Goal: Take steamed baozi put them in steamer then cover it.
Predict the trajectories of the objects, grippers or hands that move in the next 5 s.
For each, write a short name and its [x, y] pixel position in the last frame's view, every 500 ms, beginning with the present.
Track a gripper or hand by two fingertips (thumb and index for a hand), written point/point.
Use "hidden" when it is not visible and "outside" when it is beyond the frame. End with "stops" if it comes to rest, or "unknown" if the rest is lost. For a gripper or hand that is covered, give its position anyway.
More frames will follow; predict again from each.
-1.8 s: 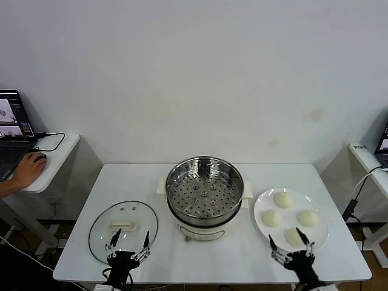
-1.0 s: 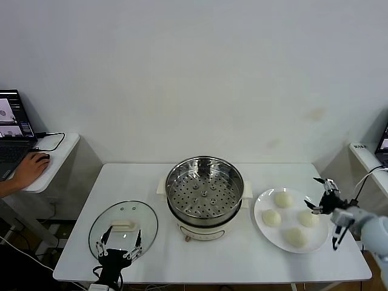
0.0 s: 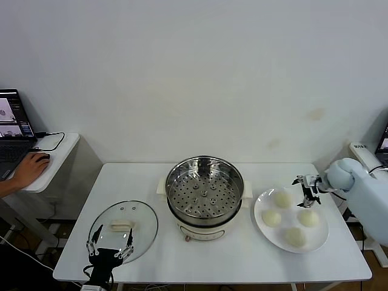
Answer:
white baozi: [283, 199] [283, 199] [283, 199] [283, 198] [290, 179] [256, 145] [215, 158] [199, 166] [200, 169] [201, 173] [201, 174]
black computer mouse: [42, 159] [35, 159] [35, 159] [35, 159] [40, 159] [42, 159] [43, 158] [42, 158] [39, 158] [36, 159] [35, 159]
human hand: [28, 155]/[39, 152] [21, 156]/[30, 153] [21, 156]/[30, 153] [21, 156]/[30, 153] [27, 155]/[36, 152] [28, 155]/[39, 152] [29, 155]/[39, 152] [28, 155]/[38, 152] [25, 155]/[35, 152] [23, 156]/[32, 153] [22, 156]/[30, 153]
robot's left gripper: [102, 226]/[131, 230] [102, 225]/[130, 229] [102, 226]/[130, 229] [101, 225]/[130, 229] [103, 223]/[132, 227] [99, 221]/[128, 225] [95, 221]/[125, 225] [94, 221]/[124, 224] [94, 222]/[124, 224] [93, 220]/[124, 223] [99, 216]/[128, 220]
robot's right gripper: [290, 187]/[294, 207] [283, 190]/[287, 209] [283, 192]/[286, 208] [285, 191]/[288, 205] [285, 164]/[289, 178] [239, 138]/[245, 153] [196, 155]/[207, 167] [196, 167]/[209, 175] [196, 169]/[213, 176] [206, 157]/[224, 171] [259, 164]/[269, 186]

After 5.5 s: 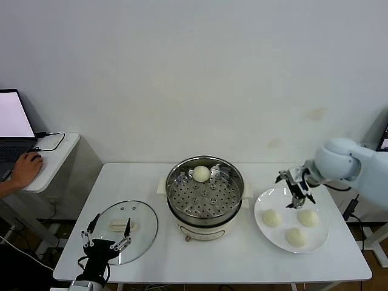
white baozi: [272, 218] [272, 218] [272, 218] [272, 218] [273, 216] [267, 195] [251, 169] [210, 176] [187, 184] [182, 188] [182, 189]
robot's right gripper: [279, 188]/[287, 211] [281, 202]/[287, 224] [276, 208]/[282, 229] [272, 209]/[276, 228] [273, 211]/[276, 225] [277, 184]/[280, 199] [239, 156]/[241, 173] [202, 169]/[203, 185] [186, 180]/[187, 195] [189, 172]/[191, 194] [239, 166]/[246, 189]

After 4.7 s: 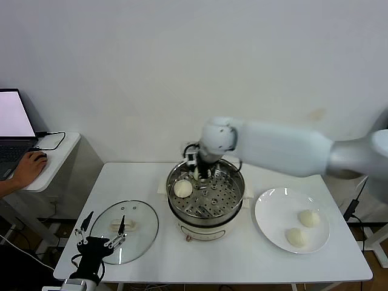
white baozi: [295, 237] [295, 237] [295, 237] [295, 237] [295, 237] [295, 234] [295, 218] [269, 197] [229, 182] [206, 188] [201, 198]
robot's left gripper: [93, 213]/[123, 217] [97, 212]/[128, 216] [100, 215]/[130, 219] [100, 217]/[130, 222] [99, 218]/[129, 222] [99, 218]/[129, 222] [98, 216]/[128, 221] [99, 214]/[129, 218] [96, 212]/[127, 216] [93, 213]/[124, 216] [93, 213]/[124, 216]
robot's right gripper: [204, 165]/[207, 187] [263, 174]/[271, 197] [296, 204]/[305, 228] [297, 221]/[306, 245] [296, 226]/[303, 248] [294, 228]/[300, 245] [294, 211]/[299, 228] [277, 162]/[280, 179] [221, 162]/[228, 179] [195, 185]/[209, 198] [195, 198]/[213, 208]

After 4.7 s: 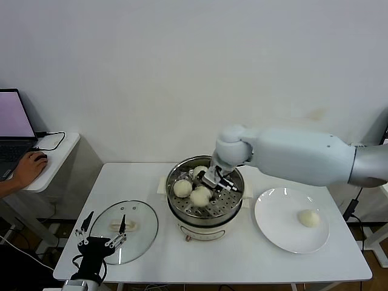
white baozi: [201, 196] [202, 200] [202, 203] stops
white baozi: [309, 218] [309, 218] [309, 218] [309, 218] [309, 218] [309, 218] [309, 218] [309, 208] [290, 188] [243, 171] [222, 178]
robot's left gripper: [93, 213]/[124, 216] [93, 213]/[124, 216] [96, 211]/[126, 215] [102, 210]/[132, 215] [102, 214]/[132, 219] [101, 216]/[131, 221] [101, 216]/[131, 221] [100, 215]/[130, 220] [102, 213]/[132, 218] [100, 212]/[130, 217] [98, 211]/[128, 216]
robot's right gripper: [195, 193]/[210, 204] [193, 197]/[215, 208] [216, 170]/[232, 189] [276, 174]/[284, 197] [306, 193]/[311, 215] [310, 205]/[315, 226] [308, 210]/[312, 228] [309, 204]/[311, 218] [294, 171]/[297, 186] [241, 160]/[243, 176] [222, 174]/[223, 190]

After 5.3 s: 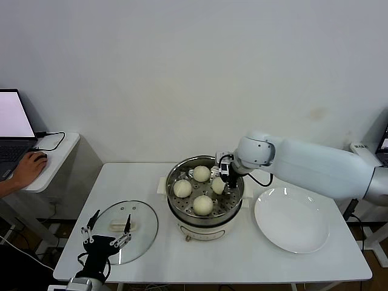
glass lid with cream handle: [124, 232] [124, 232] [124, 232] [124, 232] [124, 232] [124, 232] [124, 232] [124, 232] [124, 232] [124, 232] [114, 228]
robot's left gripper: [99, 211]/[129, 216] [98, 211]/[129, 215] [100, 212]/[130, 216] [105, 216]/[134, 219] [94, 218]/[119, 227] [105, 228]/[114, 241] [114, 222]/[119, 235] [118, 212]/[120, 225] [119, 204]/[122, 217] [119, 207]/[121, 214] [116, 209]/[116, 210]
robot's right gripper: [224, 179]/[224, 195] [223, 171]/[222, 193] [227, 151]/[219, 173] [251, 143]/[230, 158] [306, 188]/[280, 193] [331, 211]/[303, 211] [335, 225]/[307, 224] [333, 232]/[306, 230] [331, 234]/[304, 232] [329, 235]/[302, 233] [325, 232]/[298, 232]

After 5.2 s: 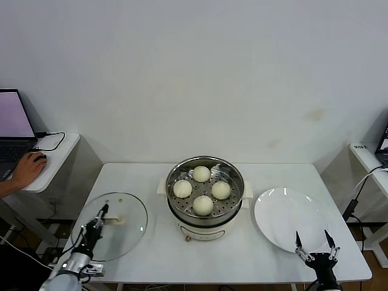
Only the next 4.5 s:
glass lid with cream handle: [110, 226] [104, 202] [139, 190] [185, 181] [195, 183] [206, 186] stops
robot's left gripper: [109, 205]/[110, 207] [87, 180]/[89, 181] [127, 163]/[128, 165] [176, 157]/[176, 159] [200, 157]/[200, 159] [204, 161]/[204, 162] [203, 161]/[203, 163] [202, 159]/[203, 166] [191, 167]/[198, 185] [147, 191]/[171, 206]
robot's right gripper: [324, 231]/[297, 231] [321, 229]/[294, 231] [319, 227]/[292, 229] [314, 228]/[288, 231] [313, 229]/[287, 233] [313, 230]/[287, 233] [312, 230]/[286, 234] [310, 231]/[284, 235] [307, 232]/[281, 236] [301, 231]/[275, 236]

